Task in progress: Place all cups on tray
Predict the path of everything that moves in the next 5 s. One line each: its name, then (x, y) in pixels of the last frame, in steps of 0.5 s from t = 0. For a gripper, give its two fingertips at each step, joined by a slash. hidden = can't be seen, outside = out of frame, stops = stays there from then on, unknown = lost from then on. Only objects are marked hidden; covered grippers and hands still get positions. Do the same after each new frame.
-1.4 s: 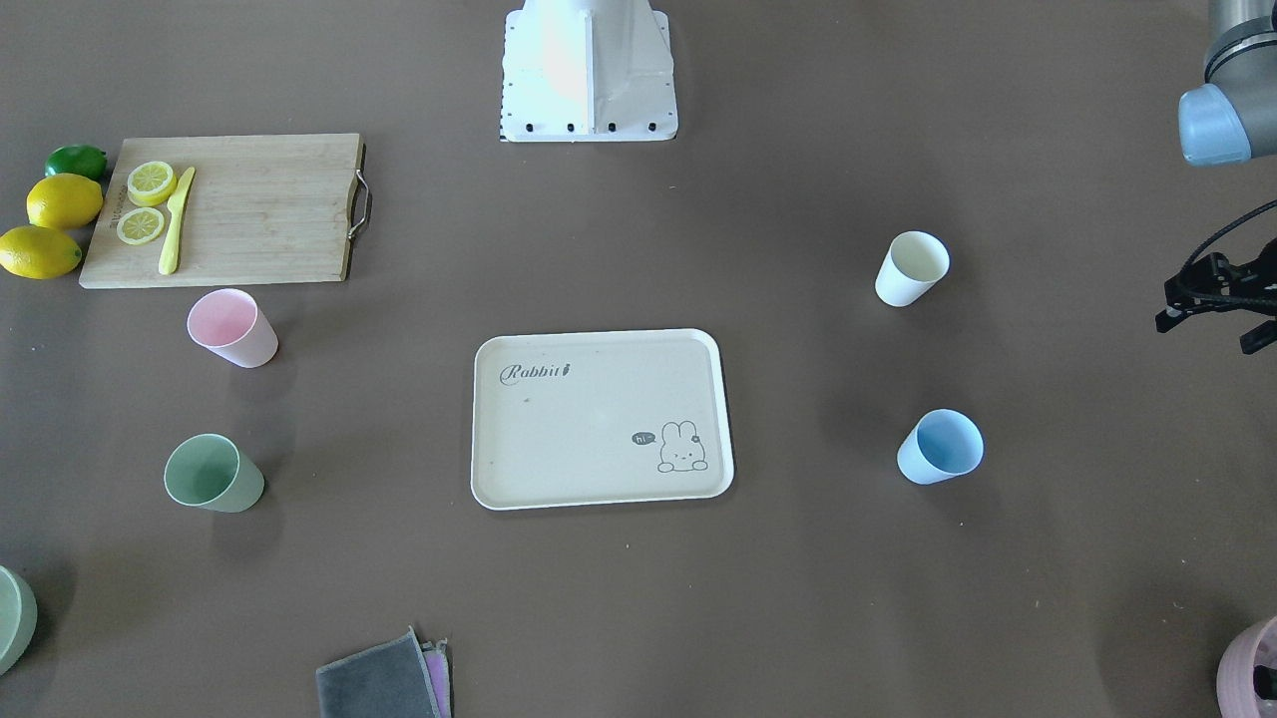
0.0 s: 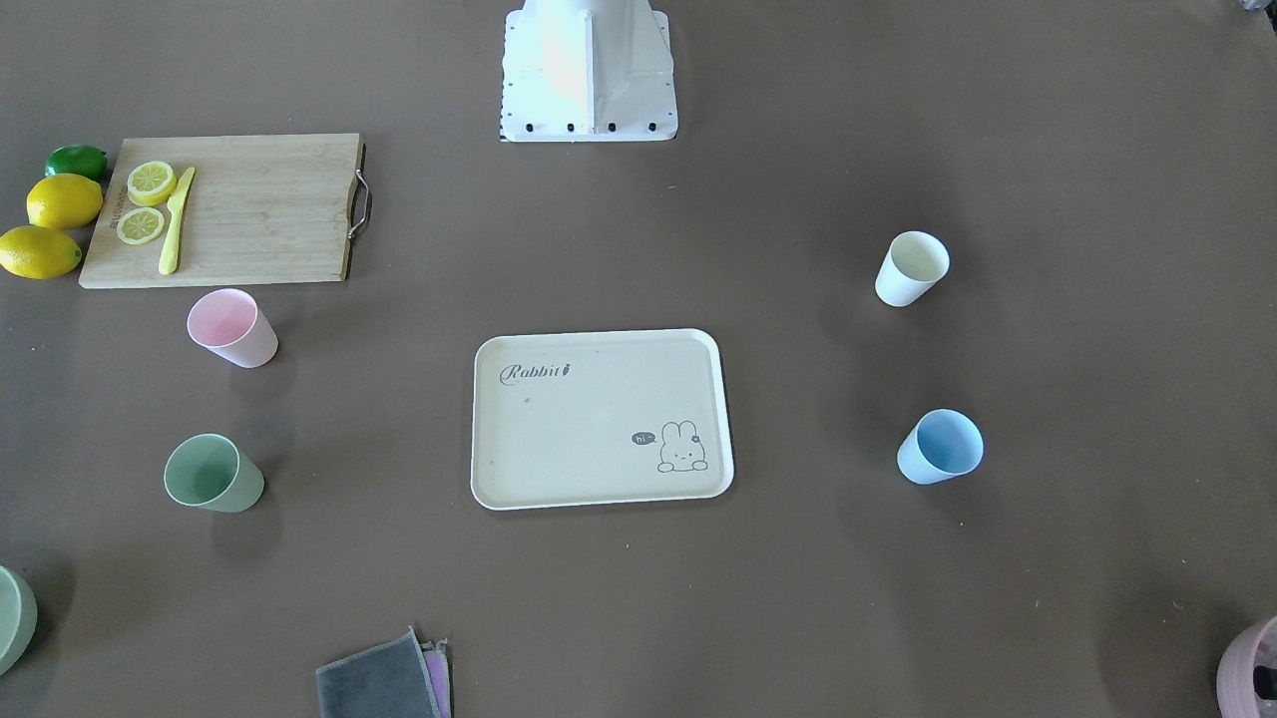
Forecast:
pink cup: (233, 327) (233, 327) (233, 327) (233, 327) (233, 327) (233, 327) (245, 328) (261, 329) (366, 347) (437, 356) (483, 357)
robot's left gripper: outside outside outside outside/(1225, 318) outside/(1219, 323) outside/(1219, 324) outside/(1214, 324) (1171, 327)/(1104, 324) (1021, 279)/(958, 276) (981, 266)/(921, 261) (949, 272)/(931, 271)
robot's right gripper: outside outside (1, 340)/outside (145, 335)/(66, 351) (194, 328)/(122, 343) (213, 327)/(146, 341) (210, 334)/(180, 341) (233, 335)/(231, 336) (343, 353)/(341, 354) (420, 364)/(418, 364) (463, 361)/(461, 362)

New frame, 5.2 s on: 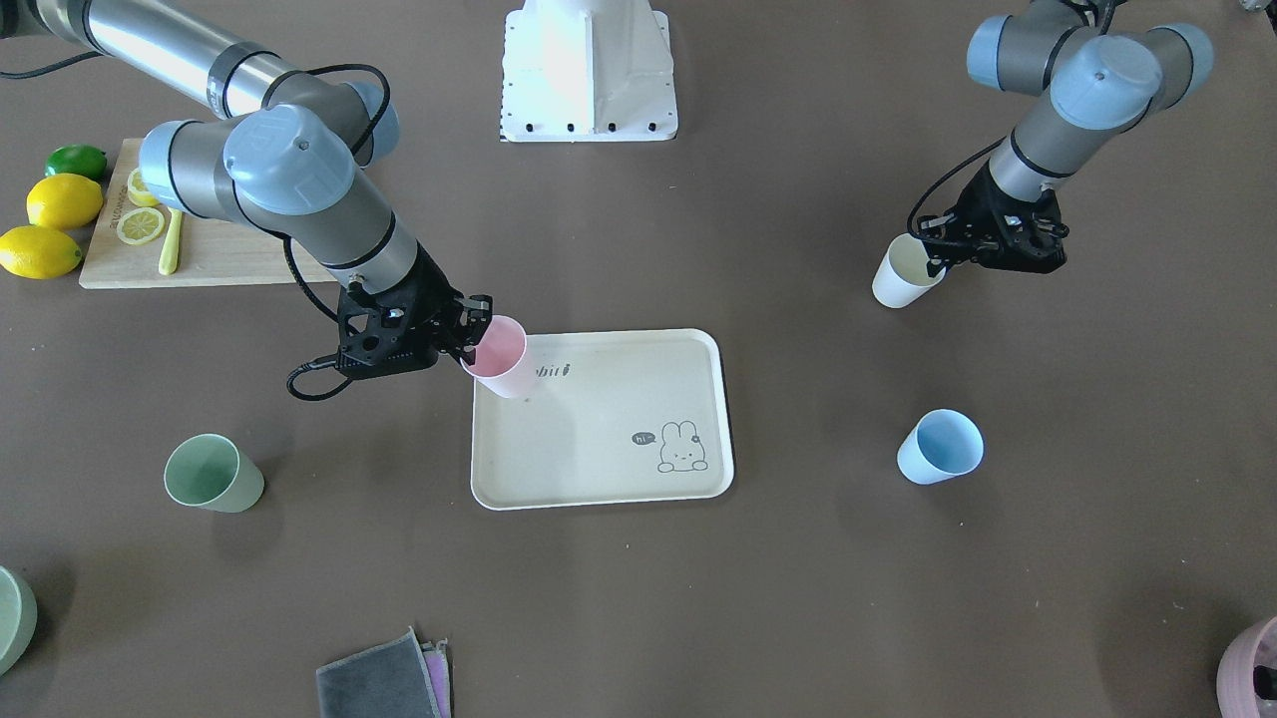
green cup: (214, 473) (214, 473) (214, 473) (214, 473) (214, 473) (226, 472) (279, 470) (346, 464) (453, 445) (499, 439) (501, 441)
cream cup: (908, 269) (834, 303) (760, 336) (687, 370) stops
blue cup: (940, 447) (940, 447) (940, 447) (940, 447) (940, 447) (940, 447) (940, 447) (940, 447) (940, 447) (940, 447) (903, 447)
robot's left gripper: (933, 275)/(927, 275) (849, 301)/(847, 301) (743, 359)/(741, 359) (708, 379)/(704, 379) (735, 378)/(673, 373) (755, 387)/(683, 382) (852, 406)/(779, 396) (1008, 422)/(933, 408) (1037, 434)/(963, 422) (1002, 441)/(936, 431) (973, 450)/(940, 446)
robot's right gripper: (471, 360)/(469, 361) (480, 365)/(441, 371) (380, 396)/(303, 407) (220, 448)/(139, 458) (194, 471)/(114, 475) (201, 474)/(129, 478) (221, 472)/(207, 473) (339, 469)/(337, 470) (464, 443)/(462, 443) (475, 442)/(473, 442) (488, 444)/(458, 443)

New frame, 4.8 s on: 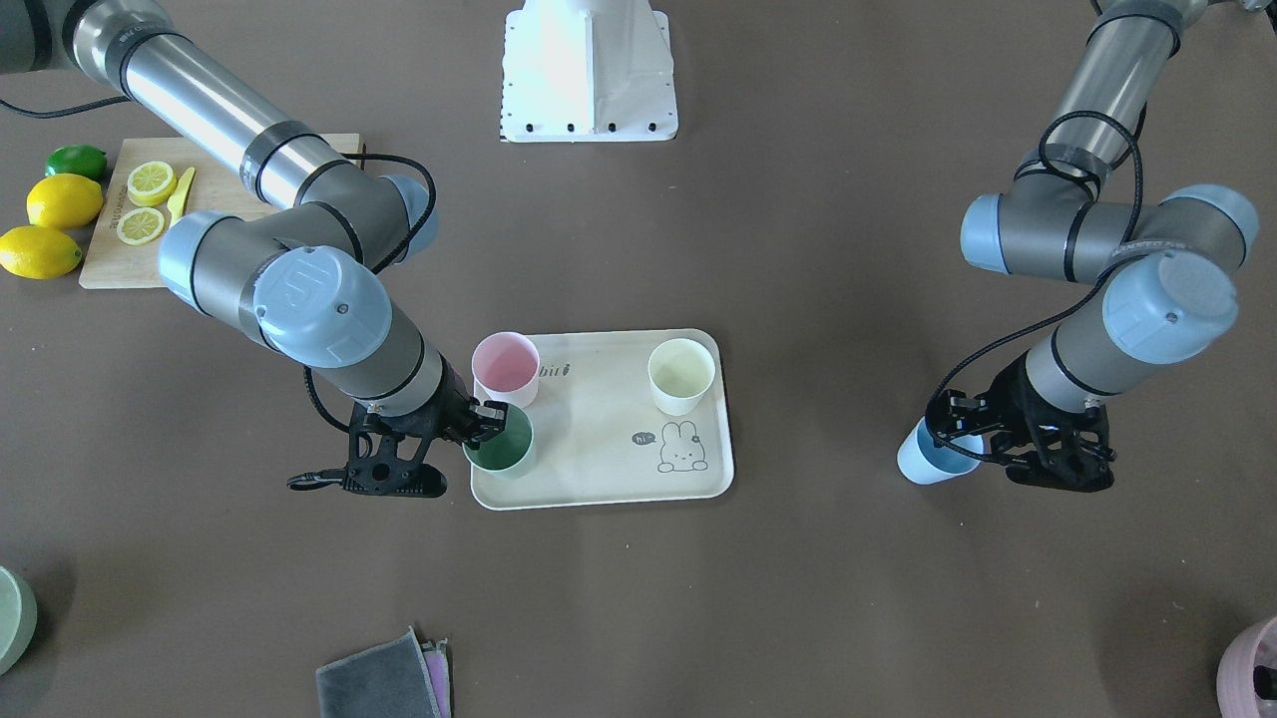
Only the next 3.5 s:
blue cup: (940, 447) (861, 448) (782, 449) (703, 451) stops
robot's left gripper: (991, 448)/(935, 440) (921, 453)/(918, 453) (771, 439)/(769, 439) (729, 448)/(708, 446) (877, 436)/(798, 427) (1107, 391)/(1023, 374) (1245, 325)/(1159, 306) (1246, 310)/(1162, 291)
robot's right gripper: (476, 443)/(473, 443) (460, 453)/(400, 452) (302, 477)/(221, 485) (261, 478)/(180, 486) (175, 490)/(91, 499) outside outside outside

